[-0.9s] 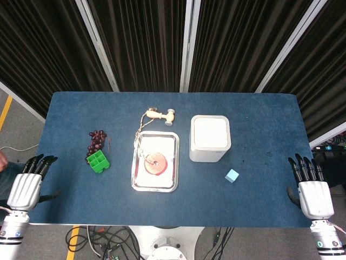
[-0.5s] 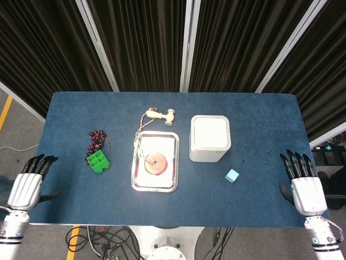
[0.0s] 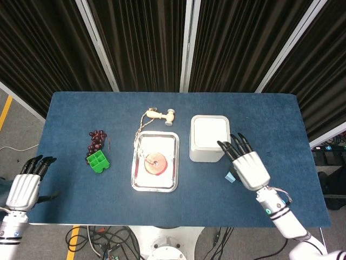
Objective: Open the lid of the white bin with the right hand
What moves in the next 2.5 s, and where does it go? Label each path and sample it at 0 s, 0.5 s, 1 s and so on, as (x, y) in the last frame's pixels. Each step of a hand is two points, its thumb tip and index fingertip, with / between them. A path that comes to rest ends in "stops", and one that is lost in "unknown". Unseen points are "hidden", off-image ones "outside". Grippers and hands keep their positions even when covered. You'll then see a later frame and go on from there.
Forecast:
white bin lid: (210, 132) (210, 132) (211, 126) (212, 115) stops
right robot hand: (231, 167)/(218, 142) (218, 164)/(206, 139) (223, 172)/(212, 147) (242, 188)/(232, 162) (237, 186)/(228, 166) (233, 180)/(228, 165)

